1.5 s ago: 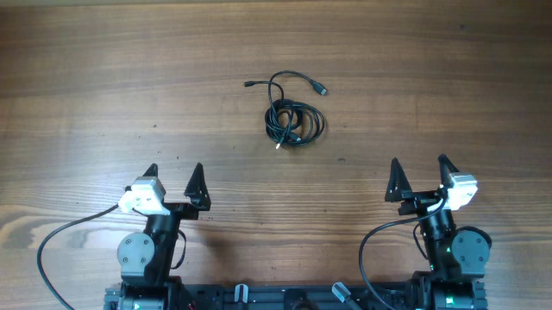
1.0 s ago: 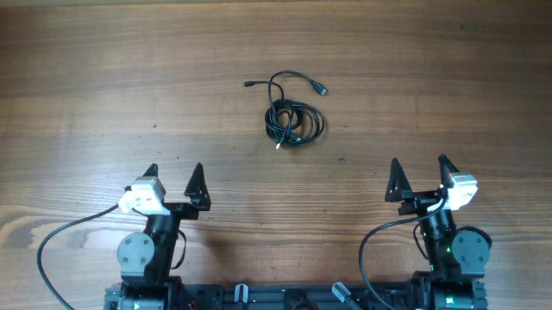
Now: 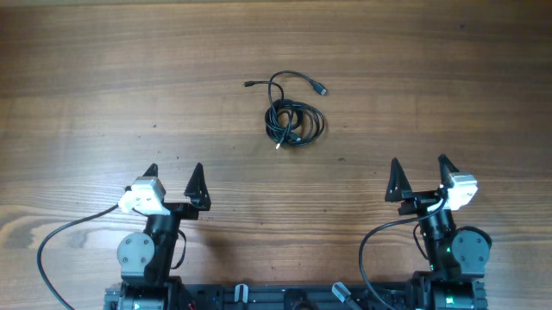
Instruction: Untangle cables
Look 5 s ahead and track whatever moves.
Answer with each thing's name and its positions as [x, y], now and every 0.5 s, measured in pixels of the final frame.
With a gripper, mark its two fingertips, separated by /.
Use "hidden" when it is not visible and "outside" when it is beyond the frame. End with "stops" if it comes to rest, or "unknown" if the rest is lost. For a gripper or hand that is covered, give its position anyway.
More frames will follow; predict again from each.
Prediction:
thin black cable: [285, 112] [285, 112] [285, 112] [285, 112] [285, 112] [285, 112] [285, 112] [287, 108] [298, 113] [311, 94] [313, 94]
black USB cable: [295, 122] [295, 122] [295, 122] [295, 122] [295, 122] [295, 122] [295, 122] [297, 115] [308, 120] [314, 107] [315, 109]
black USB cable: [294, 112] [294, 112] [294, 112] [294, 112] [294, 112] [294, 112] [294, 112] [295, 107] [306, 111] [315, 97] [316, 99]
robot's left gripper: [157, 165]/[198, 164] [157, 165]/[198, 164] [155, 159]/[198, 161] [149, 106]/[196, 97] [198, 90]/[235, 78] [255, 111]/[274, 105] [258, 122]/[272, 116] [268, 121]/[271, 119] [283, 123]/[284, 123] [303, 75]/[303, 75] [307, 78]/[307, 78]
robot's right gripper: [395, 160]/[439, 156] [390, 161]/[429, 156] [374, 149]/[407, 140] [379, 119]/[417, 117] [383, 92]/[420, 99] [383, 95]/[420, 105] [384, 95]/[421, 106] [384, 95]/[421, 106] [379, 94]/[415, 108] [355, 76]/[389, 81] [326, 80]/[343, 81]

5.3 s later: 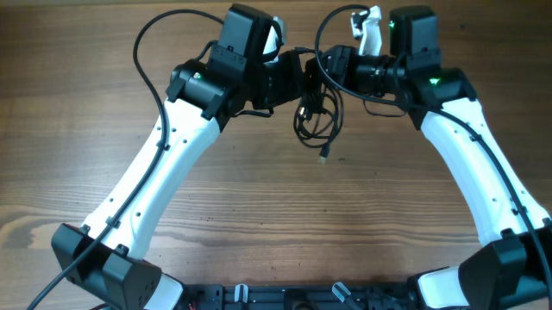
thin black cable: [316, 99] [321, 101] [324, 102] [315, 98] [305, 94] [305, 93] [343, 103] [358, 113] [357, 122] [357, 131] [358, 136]
black USB cable: [318, 116] [322, 117] [323, 116] [313, 111] [303, 106] [301, 103] [329, 111] [345, 119] [352, 127] [360, 135] [361, 140]
black USB cable: [318, 107] [323, 108] [325, 108] [315, 104] [305, 99] [304, 97] [341, 108] [357, 117] [358, 125] [359, 133] [360, 138]
robot's left gripper: [309, 83]/[310, 83] [309, 90]/[309, 90] [319, 91]/[319, 91] [304, 82]/[305, 82] [301, 79]/[301, 79] [301, 82]/[301, 82] [267, 105]/[267, 105] [259, 122]/[259, 122] [245, 107]/[271, 102] [307, 112]/[328, 112] [351, 146]/[362, 155]
robot's right gripper: [307, 67]/[320, 71] [326, 66]/[329, 67] [333, 65]/[340, 67] [319, 79]/[328, 83] [297, 77]/[305, 81] [292, 76]/[293, 77] [367, 68]/[367, 69] [373, 130]/[375, 131] [342, 115]/[365, 118] [386, 103]/[417, 118] [385, 106]/[417, 120]

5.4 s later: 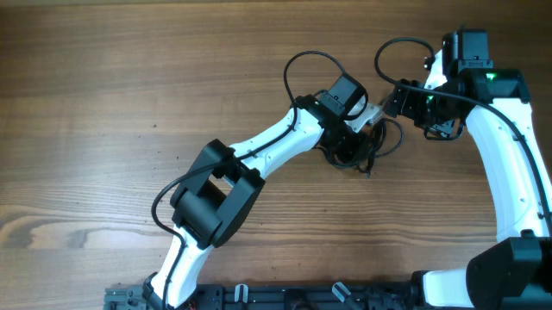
thin black cable: [359, 139] [323, 62] [326, 57] [323, 71] [352, 114] [330, 141] [331, 138] [328, 139] [322, 133] [317, 104] [311, 122]
black USB cable: [362, 144] [323, 69] [323, 67] [319, 79] [349, 119] [327, 150] [327, 149] [324, 150] [319, 142] [320, 108] [313, 127]
black USB cable: [361, 141] [325, 63] [327, 59] [323, 73] [350, 114] [329, 145] [330, 142] [328, 143] [322, 136] [319, 106] [313, 125]
robot's left gripper: [363, 154]/[367, 157] [328, 76]/[329, 76] [324, 63]/[325, 63] [304, 60]/[304, 59] [226, 67]/[226, 67] [250, 73]/[250, 73] [325, 122]/[336, 122] [317, 122]/[322, 122] [331, 106]/[331, 106] [321, 64]/[321, 64] [320, 97]/[320, 97]
robot's right gripper: [385, 107]/[417, 122] [356, 85]/[378, 96] [340, 60]/[355, 68] [331, 73]/[333, 74] [360, 110]/[362, 110] [359, 95]/[394, 111] [374, 94]/[409, 111] [373, 97]/[409, 113] [366, 97]/[399, 109] [339, 90]/[361, 93] [336, 92]/[361, 97]

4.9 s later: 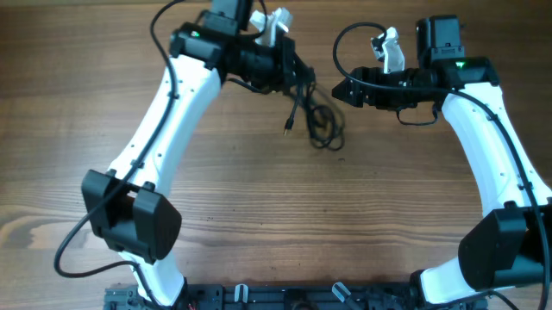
thin black cable: [316, 112] [302, 142] [297, 152] [295, 150] [292, 148] [289, 146] [289, 145] [295, 138] [304, 127] [305, 127] [320, 131]
black USB cable: [317, 117] [304, 148] [299, 160] [296, 158] [293, 156] [291, 155] [290, 154] [295, 147] [303, 136] [305, 134] [325, 125]
black USB cable: [317, 115] [304, 145] [299, 156] [297, 154] [294, 151] [292, 149] [291, 149] [296, 142] [304, 130] [302, 132] [312, 141]
robot's left gripper: [313, 78]/[313, 78] [301, 137]/[302, 137] [289, 157]/[289, 157] [290, 156]/[290, 156] [282, 149]/[282, 149] [273, 139]/[274, 139] [274, 139]/[274, 139] [262, 143]/[286, 134] [257, 135]/[286, 129] [289, 110]/[319, 109] [317, 156]/[318, 156]
robot's right gripper: [334, 93]/[358, 96] [339, 94]/[366, 99] [343, 111]/[374, 114] [334, 152]/[361, 154] [327, 153]/[351, 154] [344, 133]/[372, 140] [315, 144]/[340, 143] [334, 151]/[334, 151] [330, 115]/[330, 115] [339, 92]/[340, 92] [358, 65]/[358, 65]

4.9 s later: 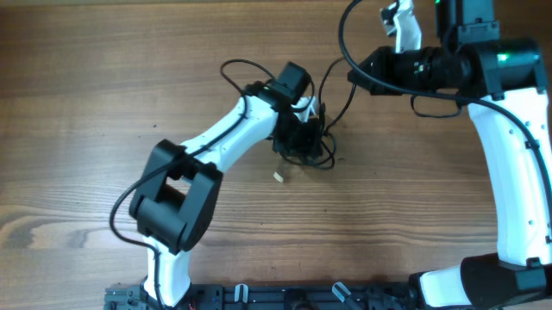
thin black cable: [317, 133] [326, 119] [294, 102] [293, 136] [244, 116] [226, 119] [215, 116] [211, 117] [211, 117] [268, 107] [273, 114]
black USB cable: [319, 131] [343, 99] [283, 121] [265, 153] [217, 125] [197, 127] [193, 171] [193, 171] [190, 172] [223, 166] [227, 171]
black USB cable: [310, 143] [318, 131] [300, 117] [298, 138] [248, 116] [231, 125] [221, 125] [222, 128] [221, 129] [261, 119] [264, 136]
robot's left gripper: [313, 153]/[321, 152] [312, 148]/[313, 148] [296, 136]/[297, 136] [275, 135]/[296, 134] [191, 82]/[221, 75] [145, 90]/[170, 72] [134, 92]/[156, 70] [105, 101]/[129, 77] [120, 121]/[143, 98] [178, 85]/[198, 72] [236, 94]/[260, 91]
robot's right gripper: [351, 76]/[351, 76] [456, 7]/[456, 7] [476, 13]/[477, 13] [379, 34]/[407, 35] [305, 62]/[332, 54] [208, 93]/[234, 79] [208, 126]/[232, 116] [227, 165]/[250, 167] [243, 164]/[244, 164] [281, 92]/[281, 92] [280, 93]/[281, 93]

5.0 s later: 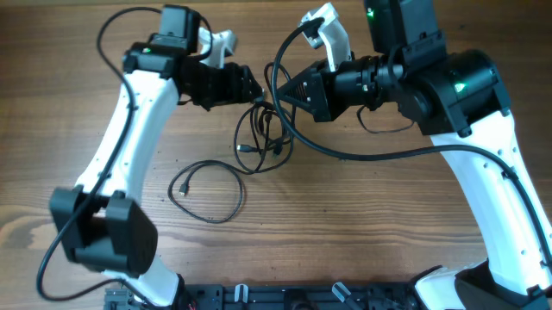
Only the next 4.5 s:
thin black cable: [273, 114] [284, 127] [292, 124] [325, 107] [401, 96] [427, 91] [483, 50] [511, 105] [490, 128] [470, 137]
black USB cable: [227, 171] [236, 179] [253, 178] [266, 169] [263, 165] stops
black USB cable: [264, 136] [278, 159] [286, 152] [280, 128] [274, 124] [292, 136] stops
robot's left gripper: [236, 94]/[260, 91] [261, 122]/[277, 127] [286, 145]/[294, 151] [256, 117]/[263, 115] [234, 112]/[235, 112] [189, 117]/[214, 107] stops
robot's right gripper: [280, 93]/[281, 93] [283, 96]/[283, 96] [285, 98]/[286, 98] [334, 76]/[335, 76] [471, 56]/[472, 57] outside outside outside [538, 89]/outside [492, 96]/[527, 120]

